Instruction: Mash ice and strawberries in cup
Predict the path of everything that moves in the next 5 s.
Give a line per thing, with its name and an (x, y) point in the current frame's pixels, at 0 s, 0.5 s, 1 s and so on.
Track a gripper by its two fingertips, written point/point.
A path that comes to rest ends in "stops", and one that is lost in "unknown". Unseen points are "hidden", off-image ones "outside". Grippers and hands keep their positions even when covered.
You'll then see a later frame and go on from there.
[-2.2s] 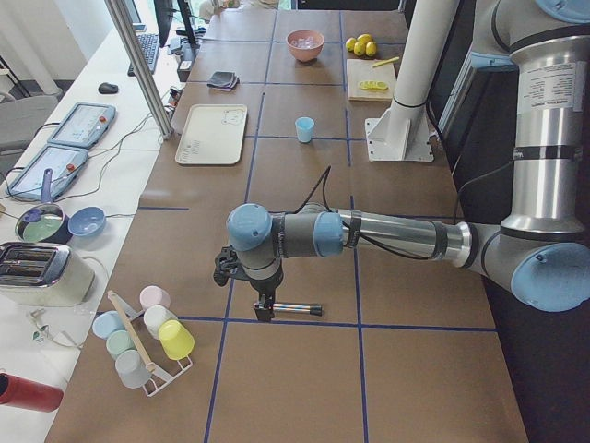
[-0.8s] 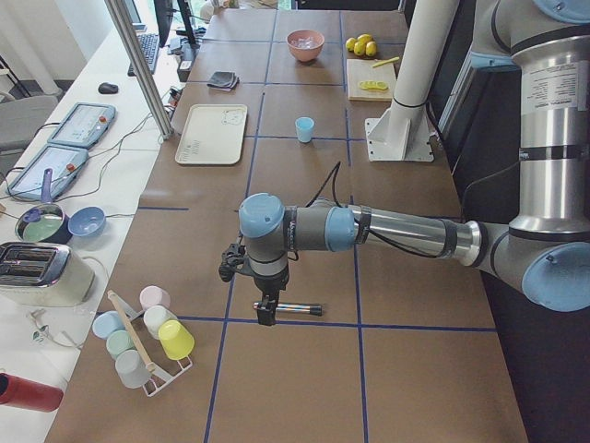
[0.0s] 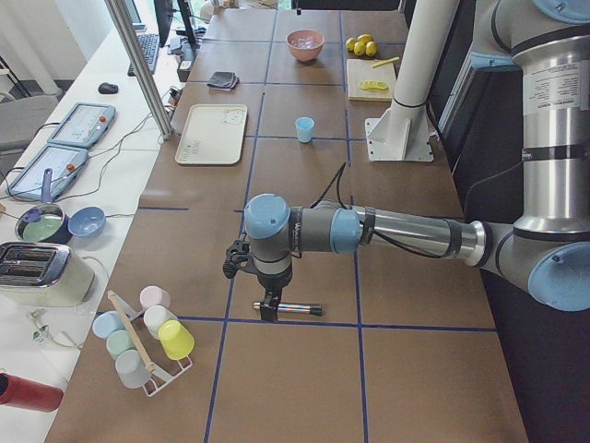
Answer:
robot's left gripper: (274, 317)/(284, 286) (273, 315)/(283, 283) (272, 313)/(283, 282) (272, 312)/(283, 281) (271, 311)/(282, 280) (270, 308)/(282, 277) (270, 306)/(281, 276) (270, 306)/(282, 276) (270, 306)/(282, 276) (269, 305)/(281, 275) (270, 299)/(282, 269)
robot's right gripper: (300, 17)/(296, 11) (300, 33)/(299, 26) (301, 43)/(301, 36) (302, 46)/(302, 39) (303, 47)/(303, 42) (303, 46)/(303, 44) (294, 39)/(294, 37) (288, 49)/(288, 48) (292, 82)/(293, 81) (298, 111)/(300, 109) (304, 119)/(306, 117)

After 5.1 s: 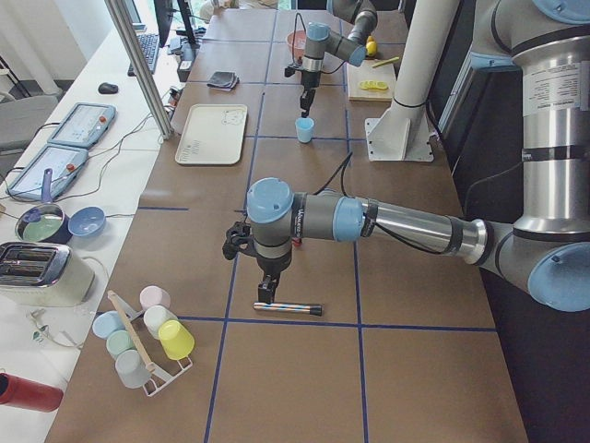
robot's right gripper: (305, 119)/(307, 117) (306, 121)/(309, 117) (296, 104)/(301, 100) (290, 61)/(294, 57) (301, 38)/(302, 33) (311, 35)/(306, 28) (313, 35)/(307, 28) (313, 35)/(305, 26) (314, 39)/(305, 31) (316, 42)/(306, 35) (317, 44)/(307, 37)

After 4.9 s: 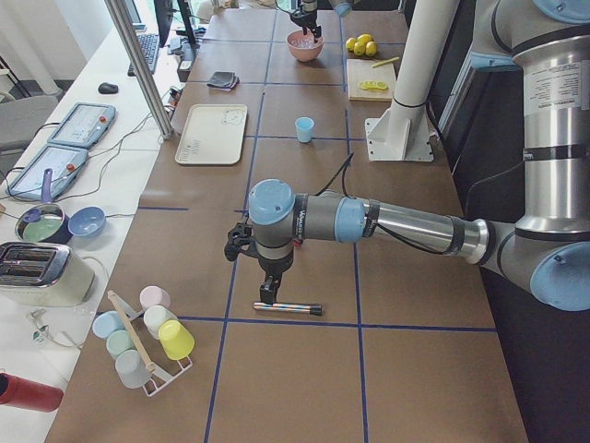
robot's right gripper: (317, 44)/(307, 36) (315, 44)/(308, 39) (313, 43)/(310, 41) (310, 39)/(308, 37) (306, 37)/(303, 35) (298, 61)/(297, 60) (300, 95)/(300, 93) (306, 120)/(306, 118) (306, 125)/(306, 122) (300, 112)/(301, 105) (301, 67)/(303, 62)

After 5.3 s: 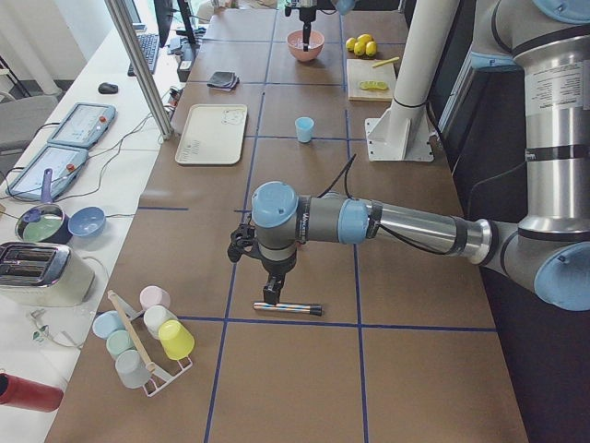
robot's right gripper: (308, 49)/(309, 42) (311, 39)/(314, 31) (309, 43)/(312, 34) (309, 47)/(311, 39) (310, 49)/(312, 42) (311, 51)/(312, 44) (311, 49)/(311, 46) (307, 44)/(308, 41) (300, 54)/(301, 52) (304, 84)/(305, 83) (304, 114)/(306, 112)

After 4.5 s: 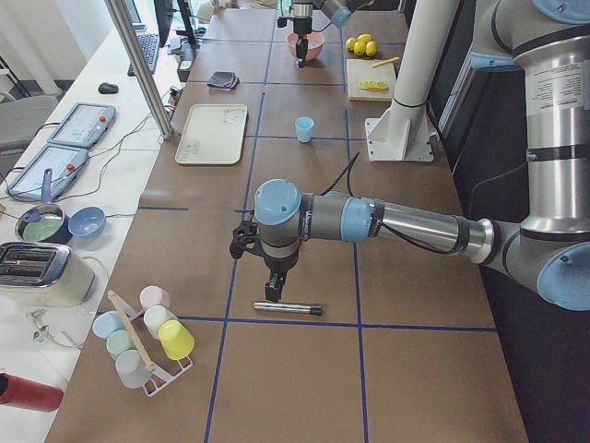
robot's left gripper: (277, 296)/(288, 265) (277, 295)/(288, 264) (277, 295)/(288, 265) (277, 295)/(288, 264) (273, 285)/(281, 254) (279, 255)/(286, 229) (296, 239)/(300, 216) (300, 244)/(304, 223) (296, 246)/(301, 226) stops
robot's right gripper: (304, 84)/(305, 83) (304, 114)/(306, 112) (303, 122)/(305, 119) (302, 118)/(307, 112) (292, 78)/(298, 73) (293, 44)/(296, 39) (294, 34)/(297, 29) stops

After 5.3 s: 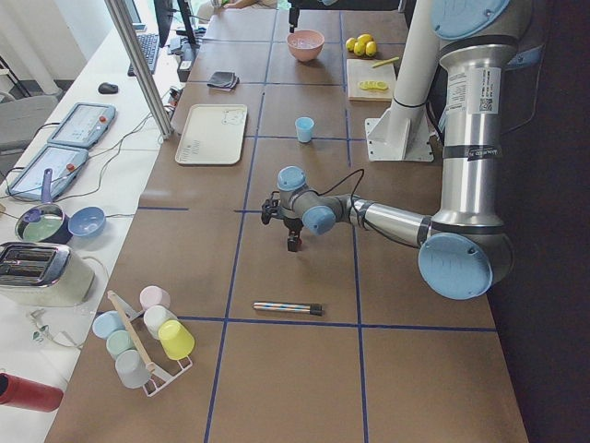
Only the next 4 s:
robot's left gripper: (295, 251)/(299, 231) (296, 244)/(298, 236) (287, 207)/(288, 200) (291, 140)/(291, 133) (302, 118)/(302, 111) (304, 121)/(304, 114) (302, 124)/(301, 115) (299, 127)/(298, 112) (284, 153)/(285, 137)

